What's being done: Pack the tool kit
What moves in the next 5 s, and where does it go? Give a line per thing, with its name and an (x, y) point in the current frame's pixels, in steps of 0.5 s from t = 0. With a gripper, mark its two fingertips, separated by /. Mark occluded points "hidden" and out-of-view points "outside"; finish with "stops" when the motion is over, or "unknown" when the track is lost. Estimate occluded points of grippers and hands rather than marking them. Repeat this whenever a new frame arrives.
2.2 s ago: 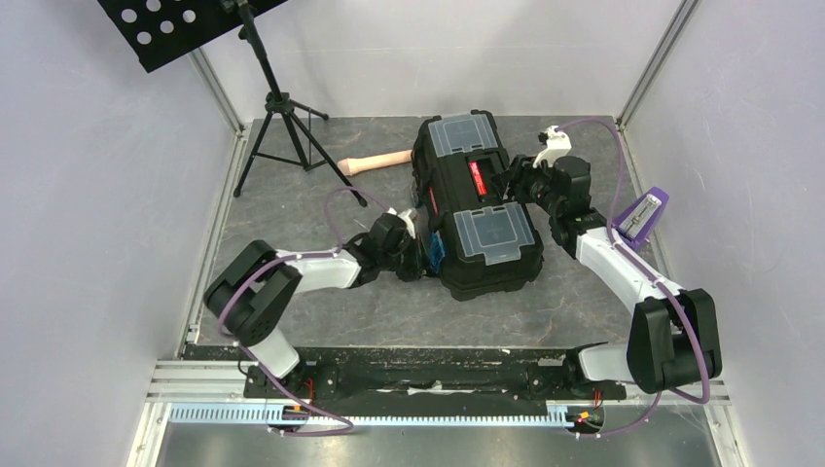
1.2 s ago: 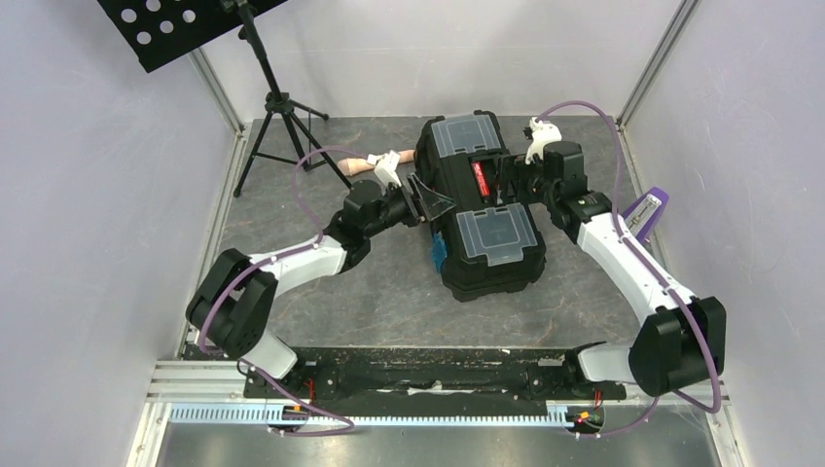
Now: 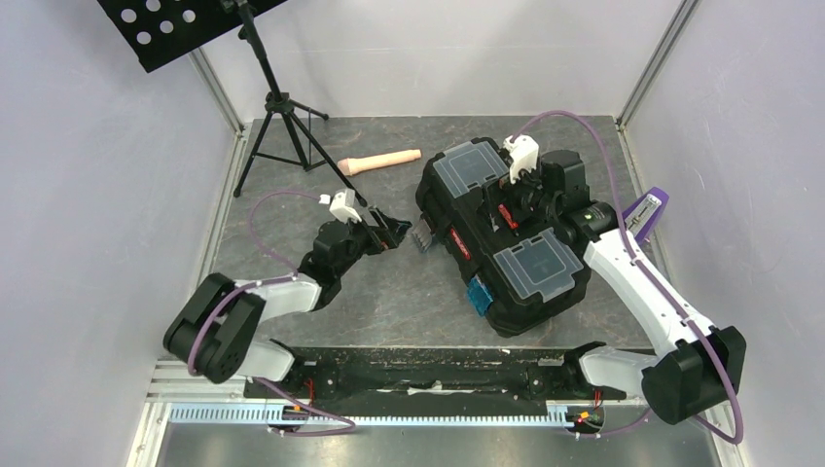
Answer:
robot's left gripper: (386, 227)/(409, 223) (405, 210)/(422, 212) (420, 215)/(431, 221) (422, 221)/(430, 226) (422, 220)/(426, 221) (407, 225)/(417, 223) (411, 246)/(421, 237) (407, 243)/(419, 234) (347, 215)/(364, 196) (322, 237)/(343, 217) (331, 239)/(352, 220)
robot's right gripper: (480, 209)/(509, 189) (477, 214)/(505, 193) (475, 215)/(504, 193) (474, 216)/(502, 194) (477, 216)/(505, 194) (479, 208)/(509, 179) (469, 213)/(496, 179) (448, 232)/(468, 194) (425, 276)/(420, 240) (434, 278)/(416, 252) (440, 258)/(423, 233)

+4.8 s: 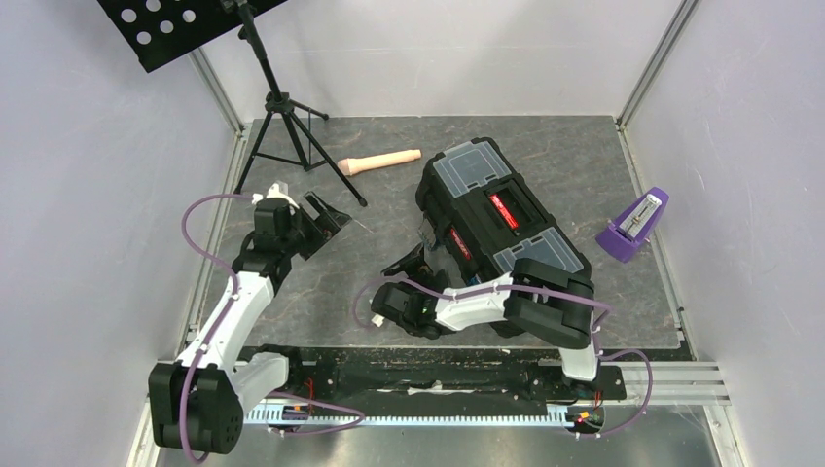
robot's left gripper: (327, 237)/(348, 218) (335, 242)/(355, 223) (336, 244)/(356, 225) (339, 245)/(358, 227) (342, 244)/(360, 227) (349, 239)/(367, 222) (395, 240)/(410, 224) (422, 246)/(433, 233) (428, 233)/(437, 223) stops
robot's right gripper: (440, 267)/(421, 242) (442, 246)/(427, 222) (436, 238)/(424, 217) (430, 236)/(425, 219) (421, 217)/(421, 206) (420, 215)/(421, 207) (426, 212)/(429, 204) (427, 209)/(432, 201) (426, 199)/(435, 190) stops

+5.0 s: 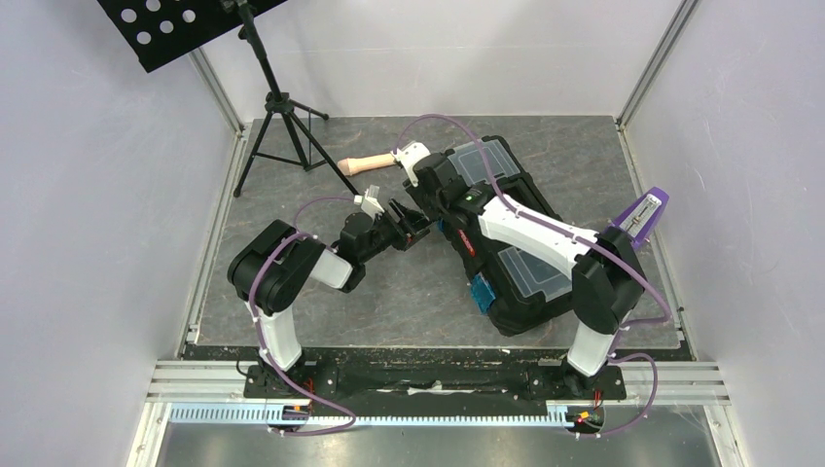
robot's left gripper: (430, 228)/(438, 218) (430, 227)/(438, 217) (431, 226)/(439, 216) (432, 230)/(440, 220) (432, 232)/(441, 222) (432, 235)/(440, 225) (431, 234)/(440, 224) (425, 228)/(435, 218) (416, 224)/(429, 215) (427, 211)/(440, 201) (427, 214)/(441, 204)
robot's right gripper: (429, 199)/(436, 193) (435, 200)/(444, 193) (440, 196)/(443, 194) (437, 197)/(442, 194) (435, 201)/(439, 198) (434, 208)/(438, 206) (435, 207)/(436, 207) (436, 204)/(437, 204) (438, 193)/(439, 193) (445, 192)/(451, 188) (450, 176)/(459, 171)

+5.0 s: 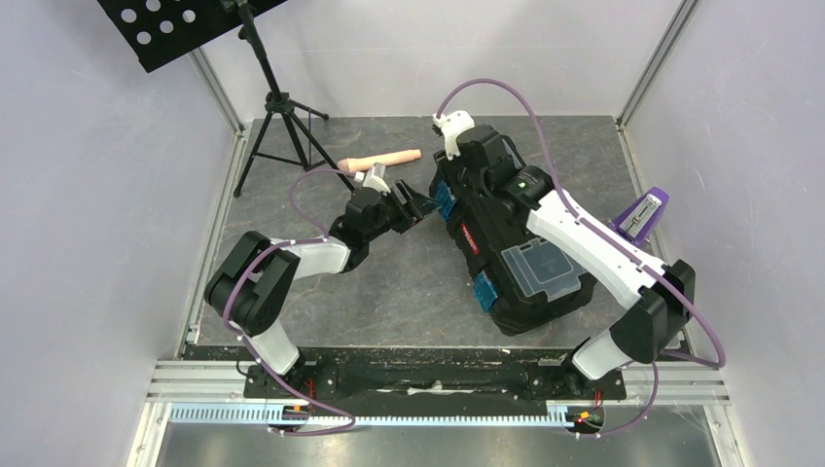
robot's left gripper: (427, 213)/(441, 204) (426, 216)/(440, 206) (426, 216)/(440, 206) (426, 216)/(440, 206) (426, 216)/(440, 206) (425, 216)/(437, 208) (426, 216)/(436, 209) (421, 227)/(432, 220) (422, 213)/(427, 210) (429, 216)/(431, 214) (430, 219)/(432, 218)
robot's right gripper: (448, 178)/(459, 172) (448, 184)/(448, 184) (448, 189)/(448, 189) (452, 183)/(453, 183) (451, 183)/(451, 183) (448, 189)/(448, 189) (448, 188)/(448, 188) (446, 189)/(446, 189) (460, 177)/(472, 170) (514, 156)/(544, 150) (507, 174)/(528, 171)

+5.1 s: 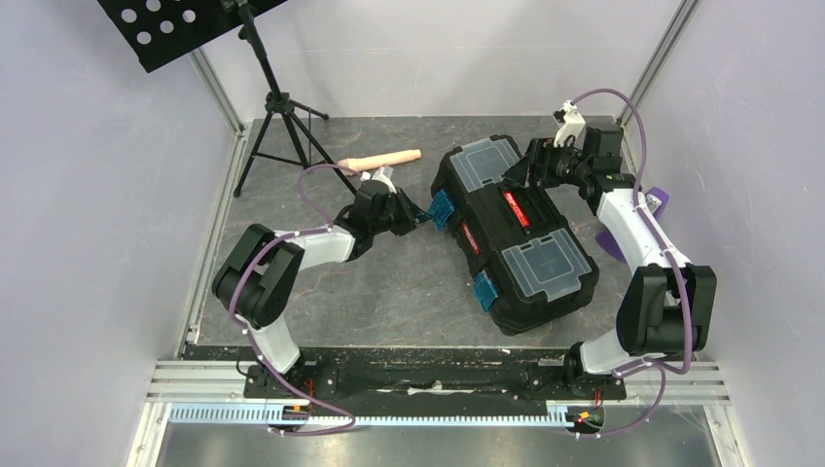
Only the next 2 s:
robot's left gripper: (432, 218)/(432, 218) (436, 213)/(436, 213) (445, 228)/(445, 228) (380, 182)/(394, 175) (242, 173)/(279, 165)
robot's right gripper: (507, 175)/(527, 172) (506, 180)/(526, 176) (503, 174)/(523, 168) (526, 168)/(561, 166) (614, 182)/(668, 189)

